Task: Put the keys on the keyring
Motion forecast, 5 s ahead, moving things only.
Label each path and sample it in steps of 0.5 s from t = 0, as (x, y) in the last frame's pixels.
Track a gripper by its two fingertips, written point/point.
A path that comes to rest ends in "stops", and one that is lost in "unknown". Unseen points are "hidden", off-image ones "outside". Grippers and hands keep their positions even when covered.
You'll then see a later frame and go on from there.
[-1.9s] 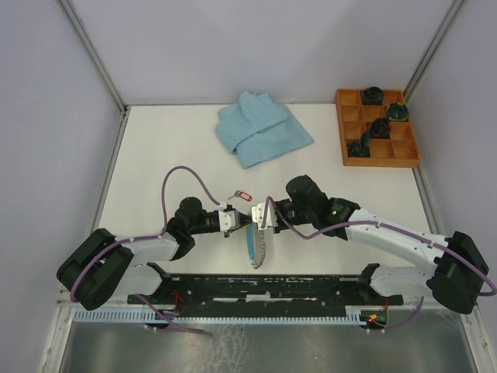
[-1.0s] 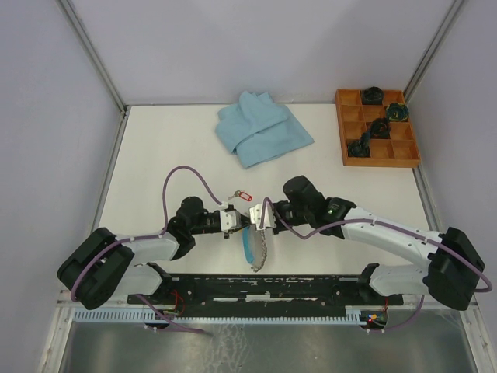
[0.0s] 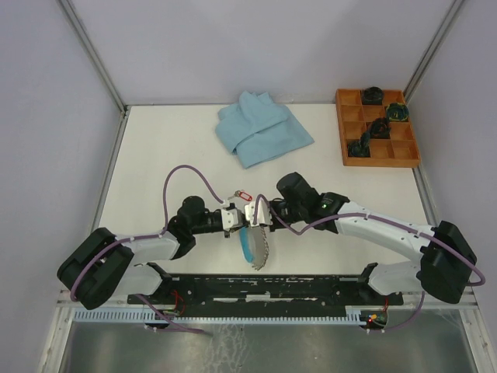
large keyring with blue handle: (255, 241) (257, 239) (256, 234) (251, 225) (248, 221) (247, 219) (247, 219) (247, 219) (247, 219) (250, 222) (253, 228)
key with red tag: hidden (266, 237) (275, 245) (274, 246) hidden hidden hidden hidden hidden (274, 237) (277, 226)
robot's left gripper: (257, 220)/(257, 220) (258, 218)/(258, 218) (255, 213)/(255, 213) (243, 206)/(243, 206) (238, 203)/(238, 203) (237, 202)/(237, 202) (237, 202)/(237, 202) (237, 202)/(237, 202) (237, 203)/(237, 203) (242, 206)/(242, 206) (250, 213)/(250, 213)
robot's right gripper: (261, 221)/(261, 221) (265, 219)/(264, 216) (272, 221)/(275, 210) (276, 243)/(281, 235) (273, 250)/(277, 245) (271, 249)/(273, 246) (270, 246)/(271, 245) (270, 247)/(271, 246) (271, 246)/(271, 246) (279, 232)/(279, 232) (280, 219)/(280, 219)

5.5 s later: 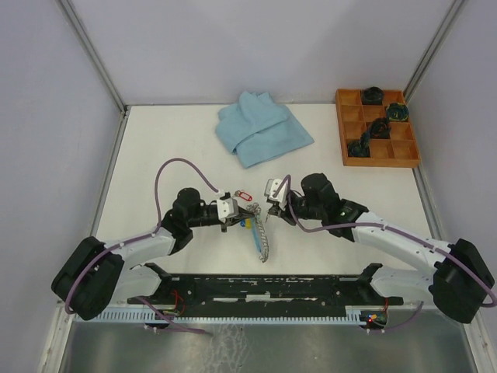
key with red tag: (269, 214) (261, 213) (263, 217) (264, 218) (264, 216) (263, 216) (263, 217) (262, 217) (260, 217) stops
robot's right gripper: (268, 211)/(268, 211) (259, 210)/(259, 210) (261, 216)/(261, 216) stops

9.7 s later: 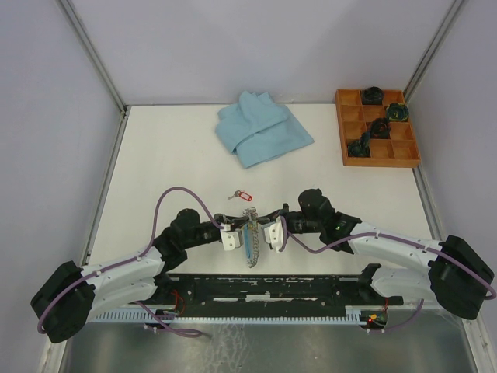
large keyring with blue handle: (251, 238) (251, 238) (251, 236) (252, 235) (253, 234) (253, 232) (255, 227) (256, 226) (258, 232) (259, 236) (259, 236)
key with red tag: (258, 219) (257, 219) (257, 218) (257, 216) (257, 215) (257, 213) (256, 209) (254, 208) (258, 212) (262, 215) (263, 217)
robot's left gripper: (249, 219)/(249, 219) (249, 219)/(249, 219) (249, 219)/(249, 219) (250, 218)/(250, 218) (251, 215)/(251, 215) (250, 214)/(250, 214) (252, 211)/(252, 211) (250, 209)/(250, 209) (249, 208)/(252, 212) (252, 211)/(256, 220) (256, 215)/(258, 219)
robot's right gripper: (256, 220)/(256, 220) (256, 220)/(256, 220) (255, 219)/(255, 219) (254, 219)/(254, 219) (255, 216)/(255, 216) (256, 215)/(256, 215) (257, 212)/(257, 212) (257, 209)/(257, 209) (260, 213)/(260, 213) stops

